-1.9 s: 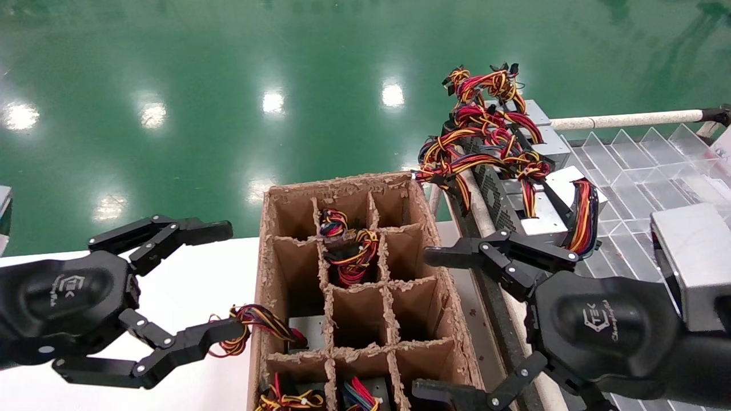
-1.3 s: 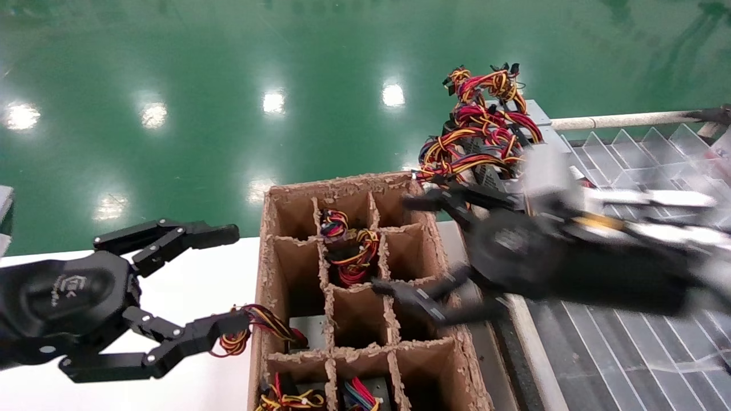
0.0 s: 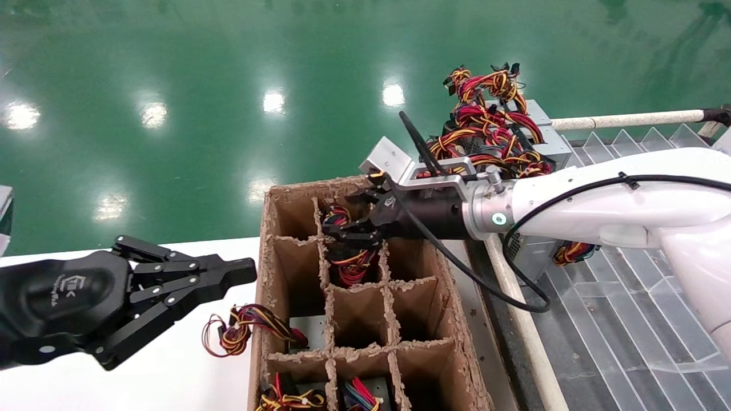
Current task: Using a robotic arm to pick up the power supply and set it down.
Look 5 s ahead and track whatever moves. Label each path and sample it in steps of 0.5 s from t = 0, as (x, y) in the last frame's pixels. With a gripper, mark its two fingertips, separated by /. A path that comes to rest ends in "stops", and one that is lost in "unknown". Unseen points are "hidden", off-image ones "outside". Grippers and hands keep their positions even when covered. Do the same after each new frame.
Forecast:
grey power supply with coloured cables: (344, 244) (344, 244) (346, 236) (354, 172) (451, 160) (547, 147) (702, 106) (651, 129) (593, 139) (573, 135) (569, 137)
robot's right gripper: (327, 245)/(344, 218) (332, 239)/(340, 227) (335, 196)/(339, 189) (353, 101)/(356, 93) (435, 48)/(438, 35) outside outside (713, 32)/(721, 23) (609, 65)/(614, 59) (554, 63)/(558, 58) (559, 76)/(564, 71)

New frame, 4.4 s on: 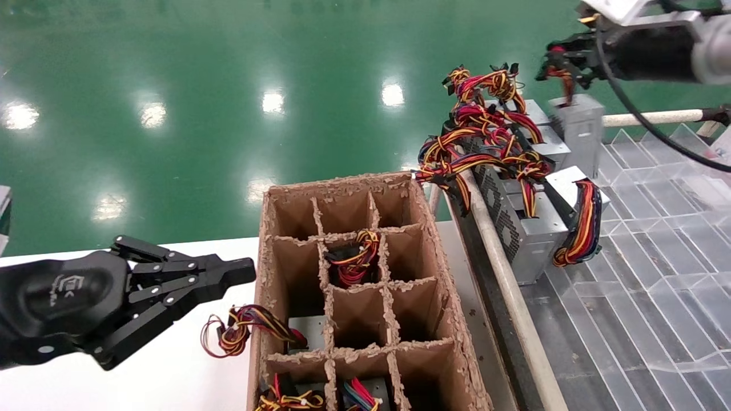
robot's left gripper: (255, 268)/(255, 263) (255, 268)/(255, 263) (255, 268)/(255, 263) (255, 268)/(255, 263) (255, 268)/(255, 263) (255, 268)/(255, 263) (255, 269)/(255, 262) (254, 282)/(251, 250) (248, 303)/(242, 235) (239, 318)/(232, 227) (238, 320)/(231, 225)
robot's right gripper: (559, 64)/(563, 59) (558, 73)/(562, 68) (559, 80)/(564, 76) (544, 82)/(553, 73) (503, 98)/(522, 74) (468, 125)/(496, 91) (443, 165)/(470, 124) (425, 244)/(445, 185) (423, 397)/(425, 290) outside/(424, 307) (424, 407)/(425, 297)

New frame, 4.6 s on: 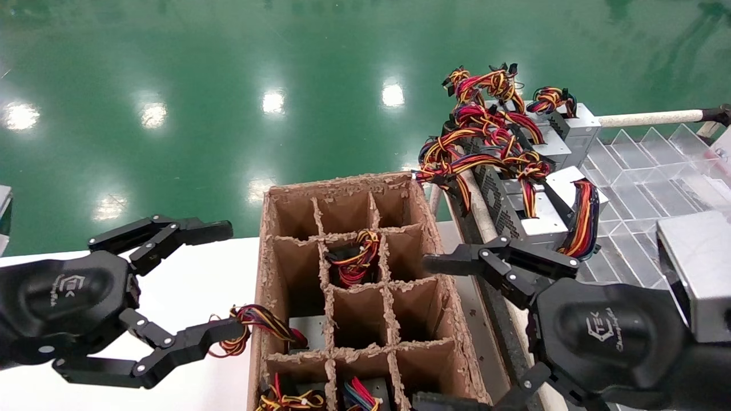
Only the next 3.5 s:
robot's right gripper: outside/(424, 304) (424, 405)/(425, 296) stops

